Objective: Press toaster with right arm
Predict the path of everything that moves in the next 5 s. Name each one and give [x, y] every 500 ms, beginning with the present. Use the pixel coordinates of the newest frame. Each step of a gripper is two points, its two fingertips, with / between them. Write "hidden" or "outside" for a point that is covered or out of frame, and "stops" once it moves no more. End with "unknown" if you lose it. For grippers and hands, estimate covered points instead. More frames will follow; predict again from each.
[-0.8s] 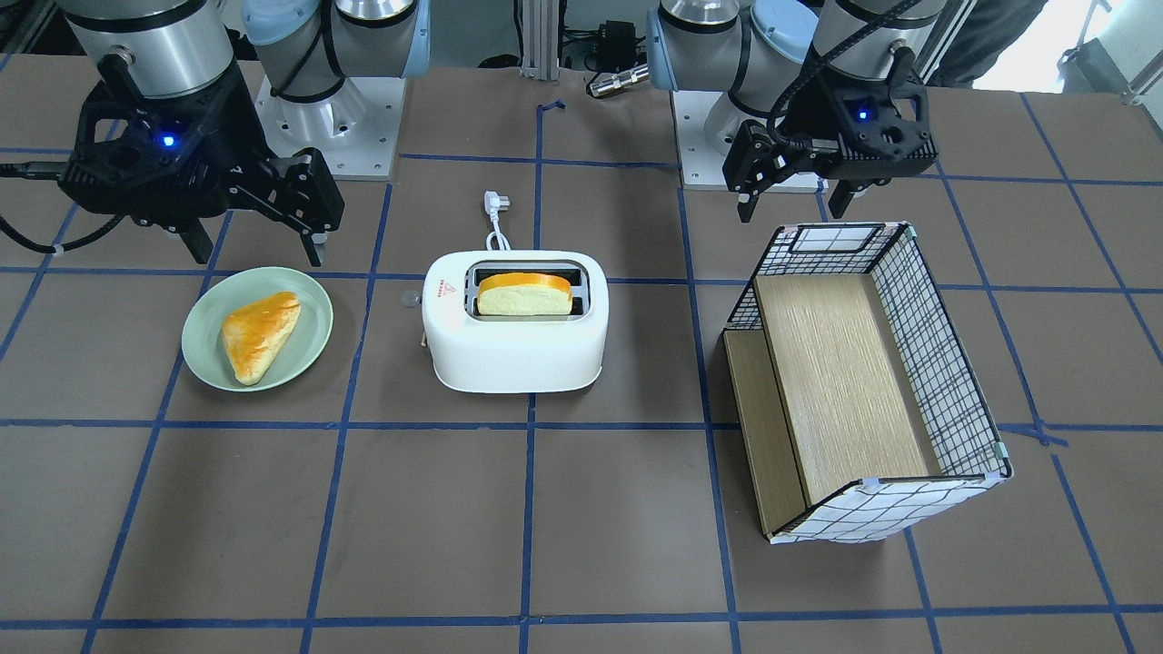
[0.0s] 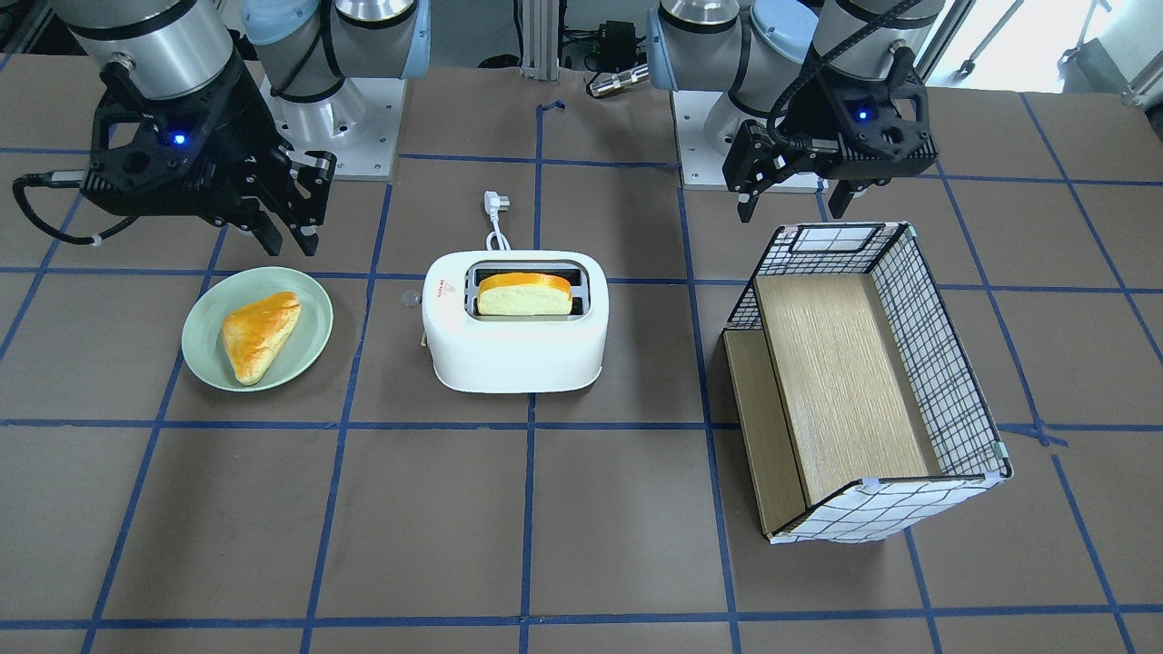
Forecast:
robot's right gripper: [316, 252]/[275, 252] [322, 245]/[321, 245] [364, 267]/[364, 267] [389, 285]/[389, 286] [406, 283]/[406, 284] [409, 290]/[409, 290] [413, 292]/[412, 292] [414, 301]/[414, 301] [417, 310]/[417, 310] stops

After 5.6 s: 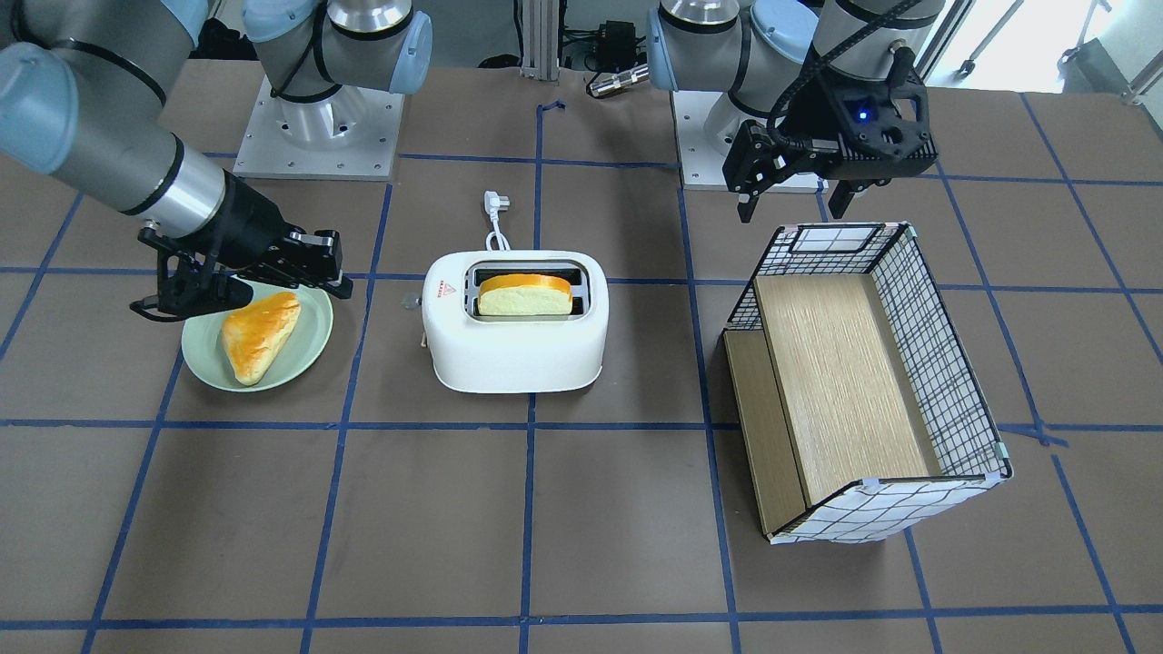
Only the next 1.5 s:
robot's right gripper: [346, 292]/[346, 292] [252, 247]/[251, 247] [263, 246]/[263, 246] [276, 274]/[249, 272]

